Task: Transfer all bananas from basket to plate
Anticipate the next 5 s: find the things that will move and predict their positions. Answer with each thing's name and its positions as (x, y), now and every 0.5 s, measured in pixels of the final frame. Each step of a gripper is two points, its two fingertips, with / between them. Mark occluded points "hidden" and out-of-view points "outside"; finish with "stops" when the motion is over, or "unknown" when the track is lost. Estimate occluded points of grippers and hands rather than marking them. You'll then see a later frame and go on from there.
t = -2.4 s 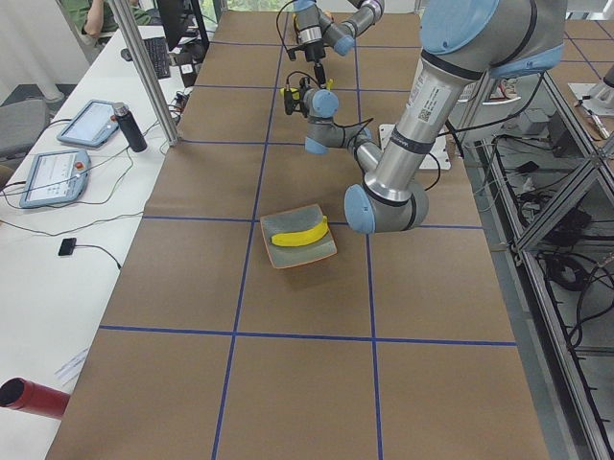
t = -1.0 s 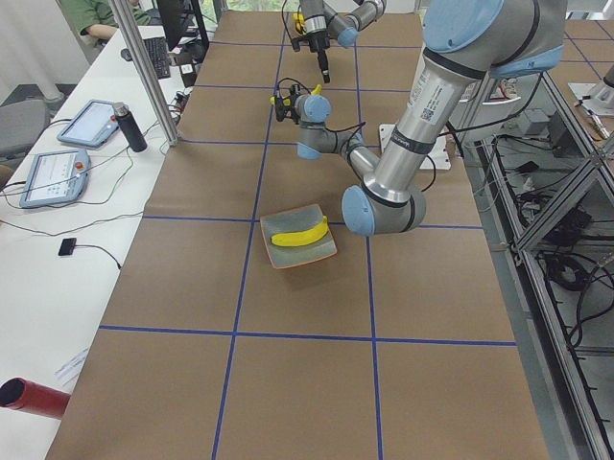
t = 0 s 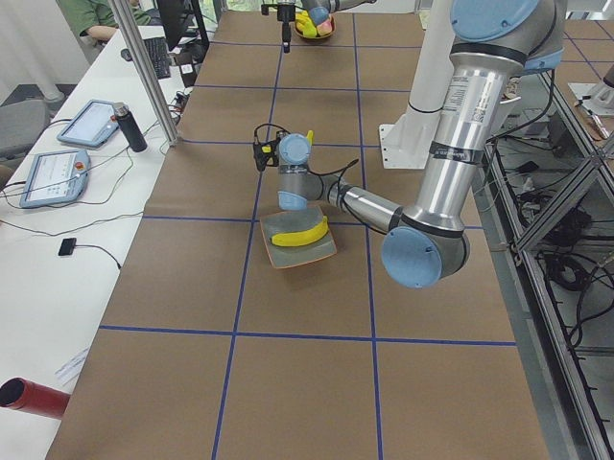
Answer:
slender yellow banana: (289, 147) (291, 184) (293, 204) (293, 210) (293, 216) (292, 223) (292, 229) stops
robot's left gripper: (282, 159)/(281, 147) (282, 202)/(280, 189) (285, 217)/(283, 205) (287, 221)/(286, 209) (285, 224)/(284, 205) (277, 230)/(277, 203) (255, 244)/(258, 215) (244, 246)/(250, 218) (241, 244)/(248, 215) (237, 240)/(244, 212) (236, 237)/(244, 209)
robot's right gripper: (287, 53)/(288, 52) (286, 53)/(286, 50) (286, 54)/(286, 50) (286, 54)/(286, 50) (285, 53)/(286, 50) (283, 52)/(284, 47) (285, 42)/(283, 35) (288, 17)/(286, 7) (288, 11)/(292, 0) (288, 12)/(294, 0) (290, 16)/(297, 4)

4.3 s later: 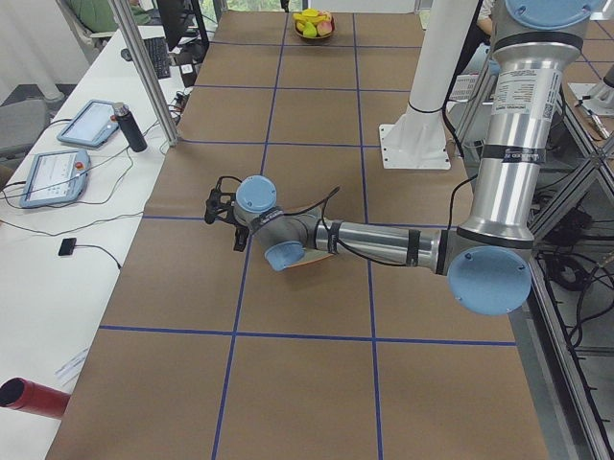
straight yellow banana: (310, 18) (310, 18) (310, 18) (310, 18) (310, 18) (310, 18) (312, 18) (313, 17) (314, 16) (310, 9) (307, 2)
robot's right gripper: (288, 11)/outside (288, 14)/(296, 3) (292, 18)/(299, 6) (295, 17)/(300, 10) (295, 18)/(301, 10) (296, 21)/(302, 10) (298, 23)/(304, 12) (299, 24)/(304, 13) (300, 22)/(303, 16) (295, 20)/(298, 15) (295, 5)/outside

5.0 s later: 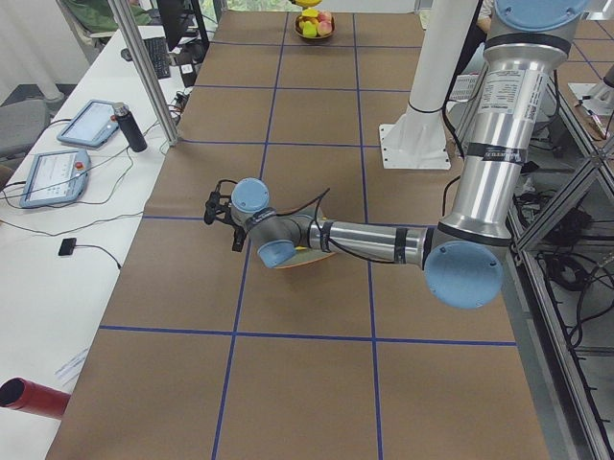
straight yellow banana: (307, 2) (289, 3) (278, 16) (273, 39) (280, 56) (289, 71) (295, 69) stops
robot's left gripper: (237, 243)/(245, 216) (238, 246)/(245, 219) (234, 234)/(238, 207) (234, 198)/(235, 172) (256, 147)/(254, 121) (287, 108)/(285, 81) (310, 86)/(311, 59) (315, 84)/(315, 58) (310, 87)/(310, 62) stops
robot's right gripper: (295, 4)/outside outside (259, 16)/(262, 13) (256, 37)/(260, 35) (262, 65)/(266, 64) (272, 72)/(275, 72) (282, 70)/(284, 71) stops

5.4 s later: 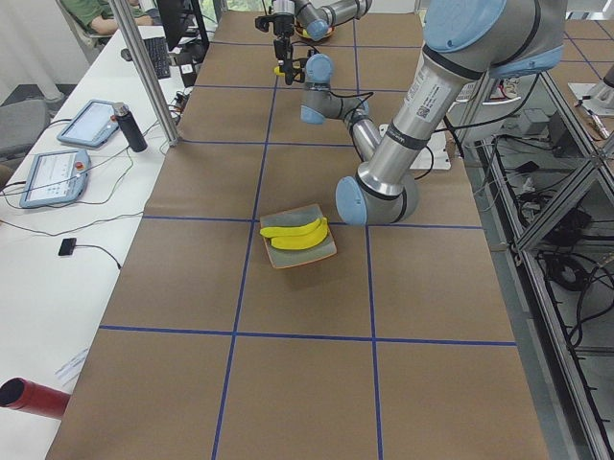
straight yellow banana: (299, 72) (299, 73) (299, 74) (296, 90) (295, 127) (296, 163) (298, 191) (299, 208) (297, 223) (295, 236) (295, 242)
robot's left gripper: (310, 84)/(310, 63) (310, 80)/(310, 69) (310, 80)/(310, 69) (307, 94)/(307, 84) (306, 129)/(303, 118) (309, 164)/(303, 154) (310, 187)/(303, 178) (308, 200)/(300, 192) (301, 212)/(292, 204) (297, 219)/(288, 212) (297, 222)/(278, 209)
robot's right gripper: (283, 73)/(286, 74) (282, 72)/(287, 74) (280, 68)/(288, 71) (277, 66)/(285, 69) (272, 67)/(281, 69) (269, 69)/(279, 70) (269, 70)/(278, 71) stops

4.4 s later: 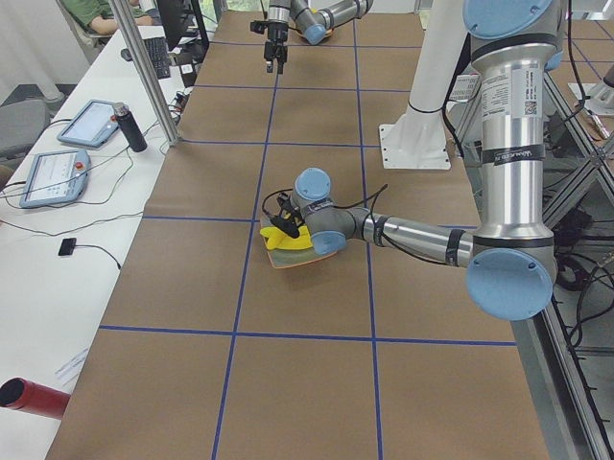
straight yellow banana: (295, 236) (295, 241) (296, 246) stops
robot's left gripper: (298, 219)/(288, 212) (296, 221)/(280, 210) (298, 220)/(276, 204) (292, 201)/(271, 184) (271, 171)/(254, 150) (271, 156)/(256, 136) (274, 155)/(260, 136) (277, 156)/(264, 137) (278, 158)/(265, 139) stops
robot's right gripper: (270, 73)/(280, 75) (270, 74)/(280, 75) (270, 74)/(280, 75) (268, 70)/(278, 72) (267, 59)/(273, 58) (272, 41)/(273, 36) (277, 28)/(275, 21) (286, 19)/(283, 11) (296, 18)/(292, 10) (301, 18)/(296, 12) (303, 19)/(298, 13)

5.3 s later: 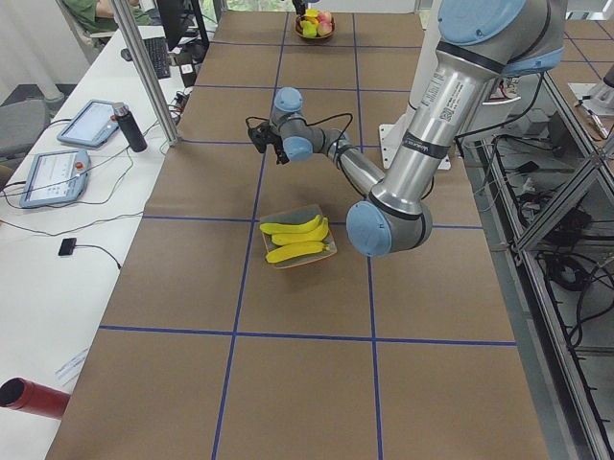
curved yellow banana: (309, 24) (309, 24) (309, 24) (309, 24) (309, 24) (310, 23) (310, 21) (309, 13) (305, 6) (296, 12) (291, 23)
robot's left gripper: (278, 162)/(266, 143) (278, 164)/(266, 145) (278, 165)/(266, 146) (278, 164)/(266, 145) (278, 164)/(266, 145) (278, 163)/(266, 144) (278, 163)/(266, 144) (278, 162)/(266, 143) (278, 160)/(266, 141) (278, 151)/(268, 130) (281, 139)/(273, 117)
robot's right gripper: (304, 20)/(299, 14) (305, 23)/(301, 17) (307, 26)/(302, 21) (308, 26)/(304, 22) (309, 26)/(306, 22) (307, 25)/(305, 23) (304, 22)/(301, 20) (301, 12)/(299, 9) outside outside (276, 11)/(278, 12)

